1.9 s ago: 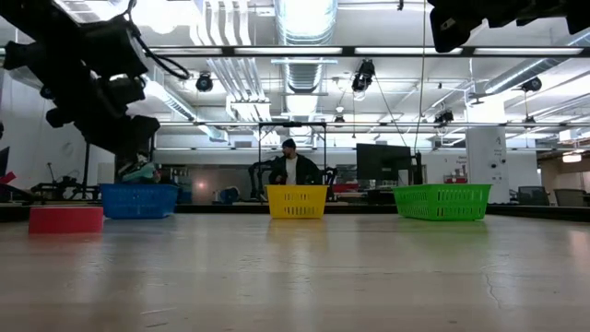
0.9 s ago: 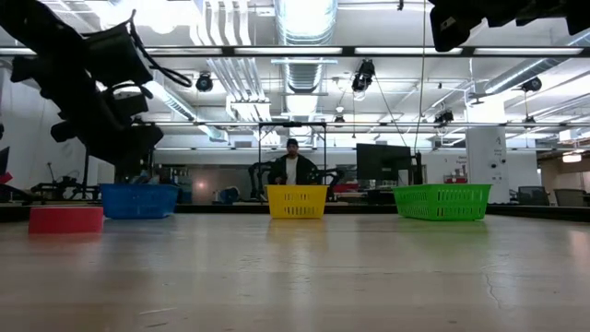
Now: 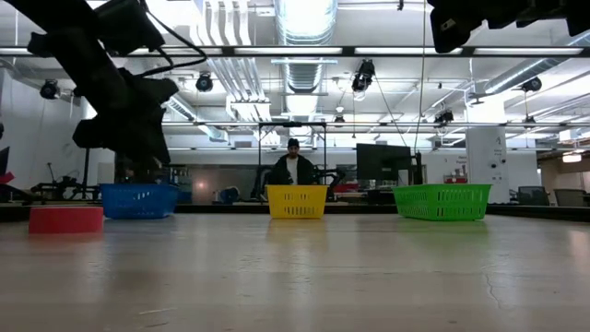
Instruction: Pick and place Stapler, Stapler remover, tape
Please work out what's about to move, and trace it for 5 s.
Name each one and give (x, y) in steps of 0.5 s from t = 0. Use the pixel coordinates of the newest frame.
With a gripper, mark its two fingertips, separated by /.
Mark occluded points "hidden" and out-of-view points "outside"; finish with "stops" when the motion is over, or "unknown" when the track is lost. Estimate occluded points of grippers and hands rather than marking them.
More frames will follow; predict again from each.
red tape roll: (65, 219) (65, 219) (65, 219) (64, 219) (63, 219) (111, 199) (178, 159) (238, 113) (287, 105) (309, 89) (310, 71)
robot's left gripper: (158, 162)/(169, 156) (132, 160)/(146, 143) (74, 184)/(89, 177) (60, 201)/(77, 194) (56, 217)/(70, 216) (97, 202)/(101, 201) (176, 163)/(180, 159) (231, 123)/(234, 118) (277, 116)/(281, 112) (293, 98)/(297, 97) (295, 68)/(299, 68)
robot's right gripper: (428, 0)/(428, 0) (428, 0)/(428, 0) (427, 0)/(427, 0) (425, 3)/(425, 3) (425, 1)/(425, 1) (425, 2)/(425, 2) outside outside (411, 19)/(411, 19) (378, 68)/(379, 80) (343, 53)/(348, 77)

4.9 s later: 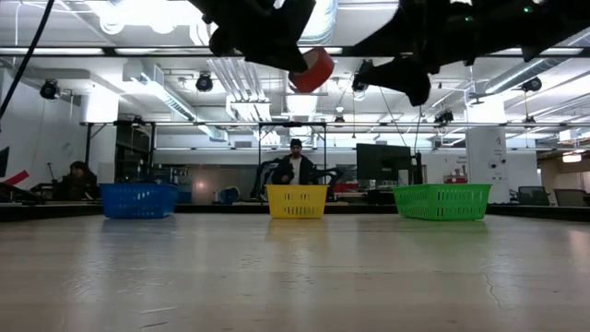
red tape roll: (311, 70) (309, 73) (308, 76) (312, 80) (354, 104) (418, 141) (447, 169) (454, 194) (454, 195) hidden hidden
robot's left gripper: (295, 68)/(300, 68) (294, 70)/(298, 70) (293, 71)/(297, 71) (293, 71)/(299, 71) (286, 75)/(305, 72) (286, 84)/(306, 79) (285, 85)/(305, 80) (286, 85)/(306, 80) (292, 92)/(311, 84) (257, 118)/(263, 98) (118, 164)/(107, 151)
robot's right gripper: (352, 57)/(355, 79) (317, 55)/(325, 78) (314, 59)/(319, 72) (315, 64)/(319, 74) (346, 84)/(349, 91) (423, 128)/(431, 129) (446, 166)/(455, 164) (452, 187)/(460, 183) (448, 182)/(461, 175) (440, 156)/(450, 151) (421, 103)/(429, 108)

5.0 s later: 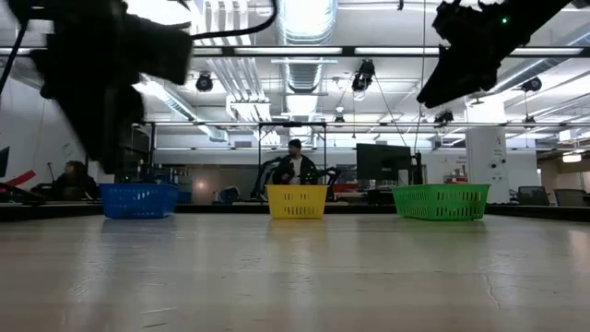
pink tape roll: hidden hidden hidden hidden hidden (217, 113) (243, 100) (265, 90) (271, 92) (285, 101) (358, 133)
robot's left gripper: (118, 164)/(107, 151) outside outside outside outside (208, 117)/(215, 114) (246, 101)/(253, 98) (253, 94)/(260, 91) (255, 92)/(262, 89) (252, 92)/(265, 86) (248, 96)/(267, 88)
robot's right gripper: (421, 103)/(429, 108) (408, 95)/(416, 101) (400, 102)/(407, 108) (390, 90)/(397, 98) (383, 95)/(389, 104) (347, 103)/(353, 116) (309, 72)/(314, 98) (264, 59)/(277, 91) (264, 71)/(274, 88) (283, 91)/(288, 98) (370, 137)/(376, 136)

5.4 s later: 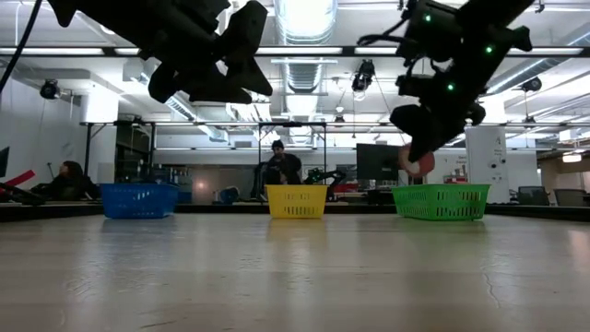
pink tape roll: (417, 160) (429, 174) (435, 186) (439, 195) stops
robot's left gripper: (248, 96)/(267, 88) (249, 97)/(268, 89) (249, 98)/(267, 89) (247, 100)/(265, 93) (247, 100)/(265, 94) (290, 102)/(291, 102) (270, 105)/(271, 104) (193, 76)/(192, 75) (169, 57)/(168, 55) (131, 21)/(129, 20) (149, 139)/(149, 139)
robot's right gripper: (411, 158)/(417, 155) (426, 180)/(433, 179) (425, 191)/(433, 190) (425, 187)/(438, 185) (417, 154)/(426, 154) (376, 91)/(376, 91) (435, 80)/(435, 80) (457, 68)/(457, 68) (463, 49)/(463, 49) (482, 29)/(482, 29) (489, 48)/(489, 48)

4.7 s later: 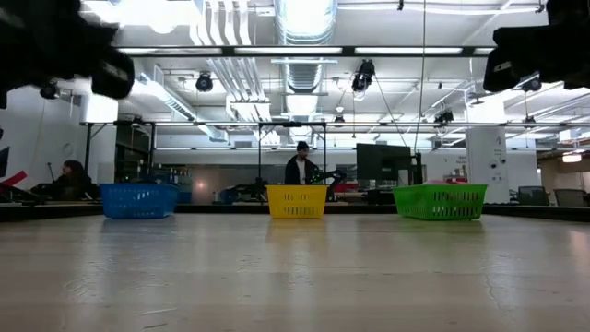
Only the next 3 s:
robot's left gripper: (124, 41)/(122, 39) (150, 141)/(150, 141) stops
robot's right gripper: (492, 38)/(492, 38) (487, 57)/(487, 57) (486, 63)/(486, 63) stops

